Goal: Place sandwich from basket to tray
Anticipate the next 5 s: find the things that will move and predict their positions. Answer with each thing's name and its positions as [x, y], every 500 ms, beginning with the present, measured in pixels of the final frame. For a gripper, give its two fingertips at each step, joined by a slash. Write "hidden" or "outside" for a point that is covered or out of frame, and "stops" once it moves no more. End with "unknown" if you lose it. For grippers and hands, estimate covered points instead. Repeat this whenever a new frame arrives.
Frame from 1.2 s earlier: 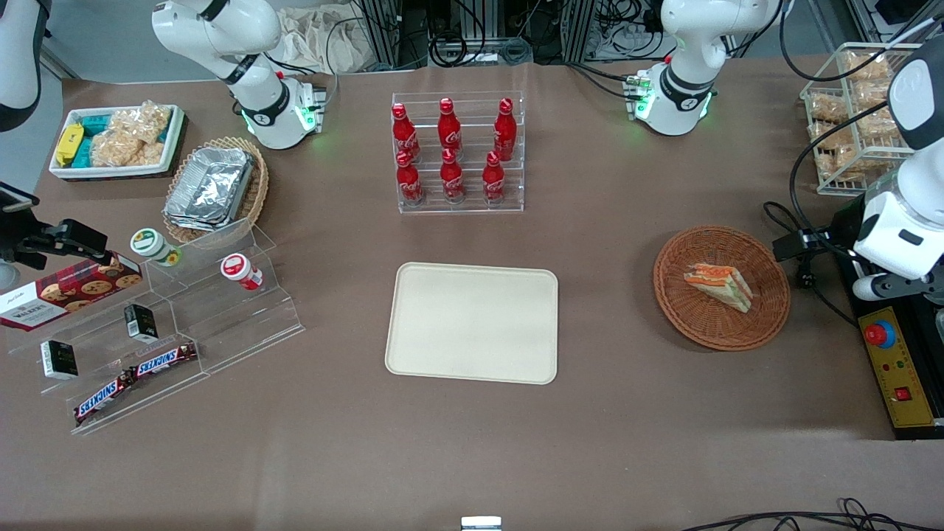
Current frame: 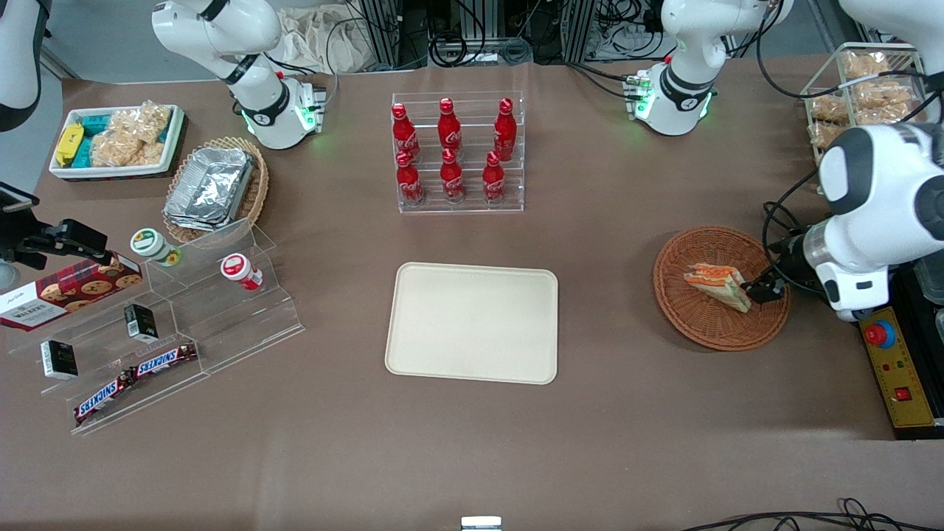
wrapped triangular sandwich: [720, 285] [720, 285] [720, 285] [720, 285] [720, 285] [725, 282] [748, 278] [652, 272] hidden hidden hidden
gripper: [756, 295]/[779, 258] [738, 301]/[756, 266] [734, 309]/[750, 275] [730, 310]/[745, 277] [726, 307]/[737, 282] [731, 295]/[737, 284] [754, 285]/[759, 280] [656, 269]/[664, 266] [529, 303]/[536, 303] [515, 330]/[522, 330] [512, 332]/[529, 333]

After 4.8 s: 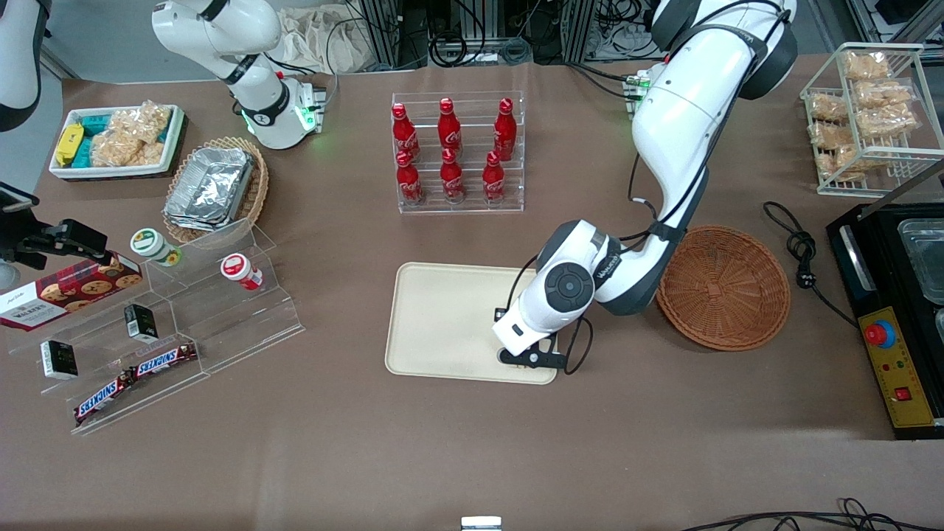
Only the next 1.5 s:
gripper: [516, 331]/[522, 331] [511, 333]/[543, 335] [577, 307]/[623, 306] [684, 264]/[735, 260]

